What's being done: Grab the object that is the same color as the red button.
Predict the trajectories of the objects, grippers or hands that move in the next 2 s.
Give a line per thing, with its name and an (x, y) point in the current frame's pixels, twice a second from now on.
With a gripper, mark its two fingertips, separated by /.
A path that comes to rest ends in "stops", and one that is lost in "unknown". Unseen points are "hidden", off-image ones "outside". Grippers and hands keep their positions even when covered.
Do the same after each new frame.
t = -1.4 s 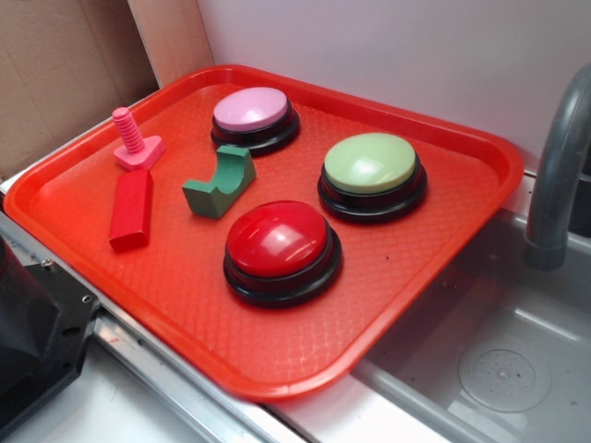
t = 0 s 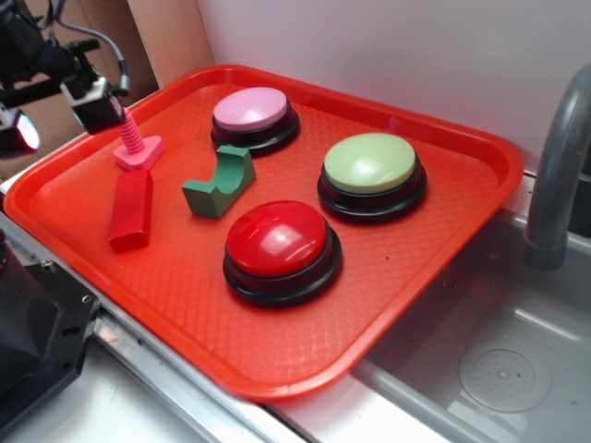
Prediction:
red rectangular block: (131, 209) (131, 209) (131, 209) (109, 195) (42, 91)
robot's right gripper: (46, 154)/(114, 133) (92, 206)/(159, 194) (108, 217)/(167, 209) (106, 207)/(152, 199) (64, 86)/(107, 82)

